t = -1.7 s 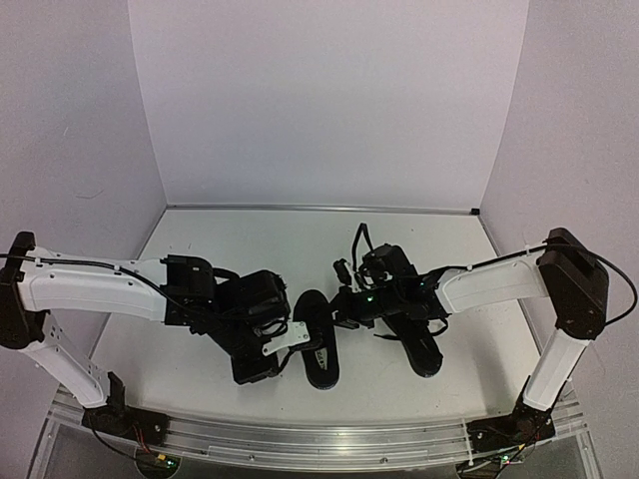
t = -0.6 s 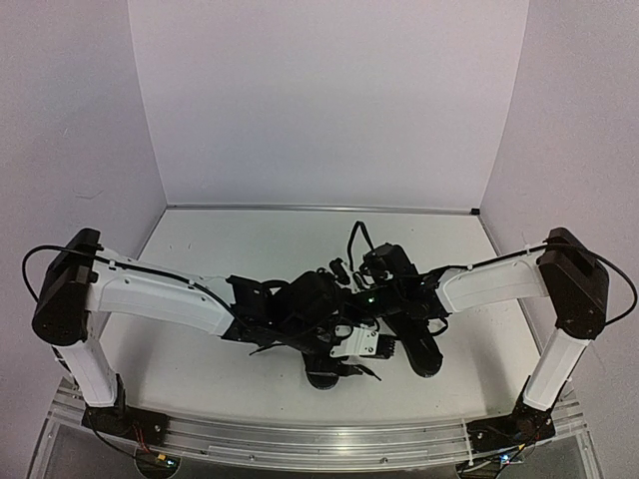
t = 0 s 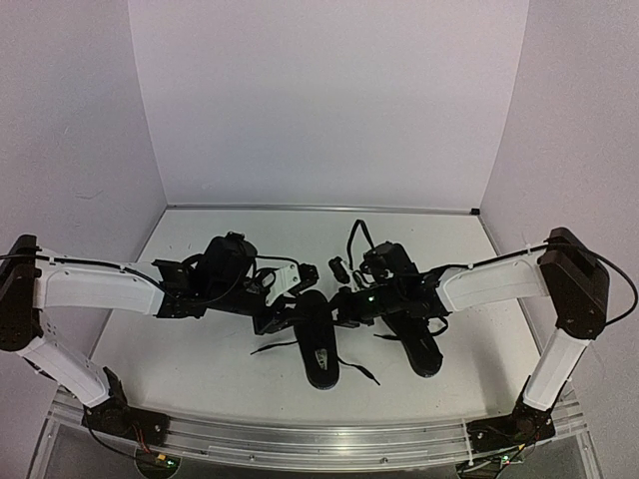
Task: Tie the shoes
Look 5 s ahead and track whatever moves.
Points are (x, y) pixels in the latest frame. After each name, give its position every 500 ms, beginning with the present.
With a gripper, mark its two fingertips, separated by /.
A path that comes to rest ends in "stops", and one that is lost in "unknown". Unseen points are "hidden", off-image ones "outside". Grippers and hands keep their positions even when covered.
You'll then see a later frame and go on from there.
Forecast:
left gripper: (313, 318)/(310, 308) (314, 321)/(312, 312) (316, 321)/(314, 314) (316, 318)/(315, 315) (315, 317)/(314, 314) (311, 314)/(310, 311) (309, 312)/(308, 309) (306, 311)/(305, 308) (302, 311)/(301, 308) (297, 317)/(296, 314) (292, 320)/(288, 310)
right gripper: (319, 318)/(319, 315) (318, 317)/(318, 314) (318, 314)/(316, 308) (321, 312)/(318, 301) (332, 321)/(330, 315) (331, 327)/(329, 320) (326, 326)/(323, 318) (326, 327)/(323, 319) (326, 329)/(324, 321) stops

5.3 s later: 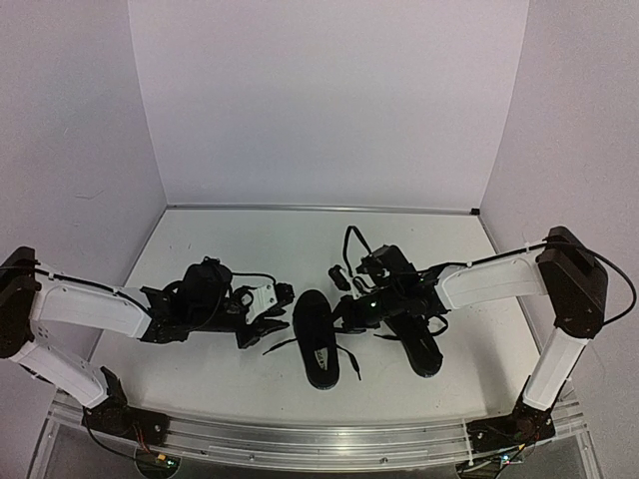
left gripper: (290, 325)/(286, 311) (306, 338)/(304, 326) (310, 338)/(309, 329) (311, 334)/(311, 331) (314, 329)/(314, 326) (315, 331)/(315, 328) (316, 328)/(316, 325) (316, 329)/(316, 326) (316, 332)/(316, 329) stops

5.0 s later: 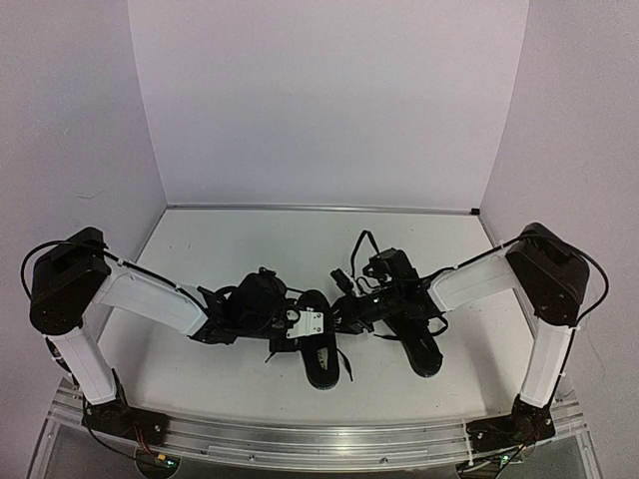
left gripper: (315, 335)/(315, 332) (315, 337)/(315, 334) (314, 337)/(314, 334) (303, 339)/(303, 336) (302, 339)/(302, 336) (310, 339)/(310, 336) stops

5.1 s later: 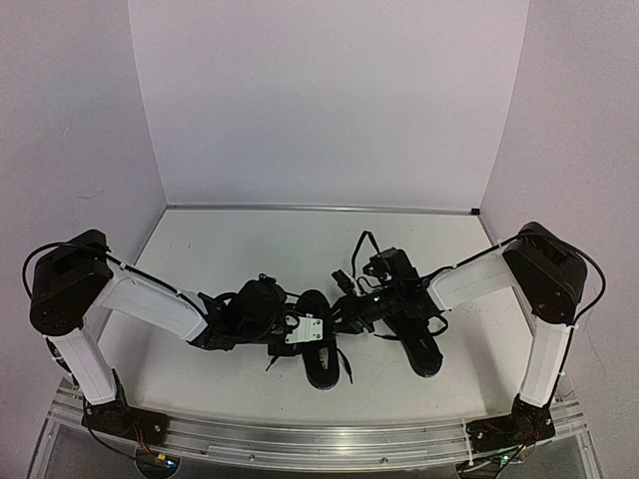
right gripper: (326, 328)/(323, 321) (322, 326)/(321, 321) (322, 324)/(321, 321) (324, 323)/(323, 319) (326, 321)/(325, 318) (326, 319)/(325, 316) (337, 309)/(335, 304) (333, 324)/(331, 319) (327, 326)/(325, 322) stops

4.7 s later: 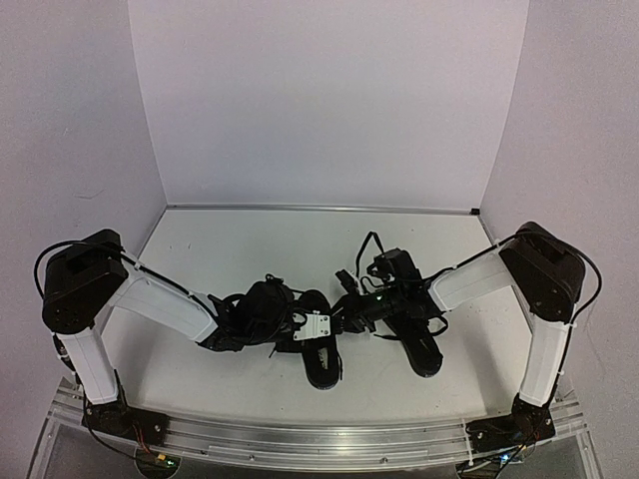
left gripper: (321, 335)/(321, 332) (321, 337)/(321, 333) (319, 338)/(319, 334) (307, 340)/(306, 332) (300, 339)/(298, 328) (308, 298)/(304, 280) (317, 301)/(314, 282) (322, 311)/(325, 299) (324, 310)/(326, 307) (321, 307)/(323, 304) (315, 304)/(316, 301)

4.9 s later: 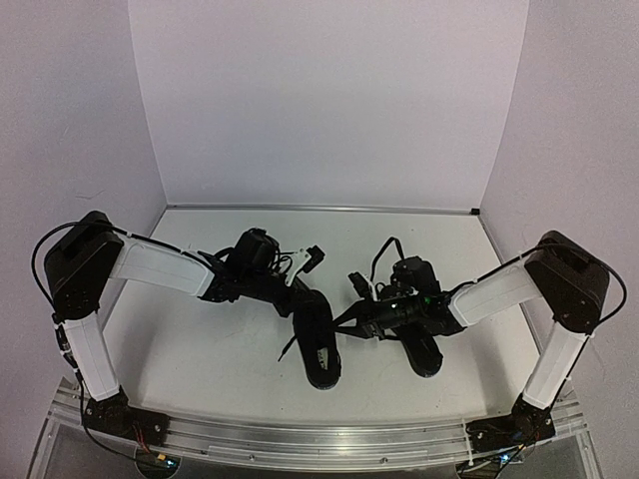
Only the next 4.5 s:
left gripper: (316, 304)/(316, 301) (310, 305)/(310, 302) (303, 307)/(303, 304) (302, 307)/(302, 304) (302, 307)/(302, 304) (298, 310)/(299, 303) (294, 314)/(289, 298) (294, 329)/(290, 315) (296, 326)/(293, 319) (293, 331)/(291, 327)
right gripper: (332, 327)/(332, 324) (337, 335)/(336, 332) (343, 344)/(342, 341) (346, 348)/(344, 345) (347, 352)/(346, 349) (343, 350)/(339, 343) (348, 333)/(346, 328) (348, 334)/(346, 330) (339, 342)/(335, 332) (337, 345)/(333, 337)

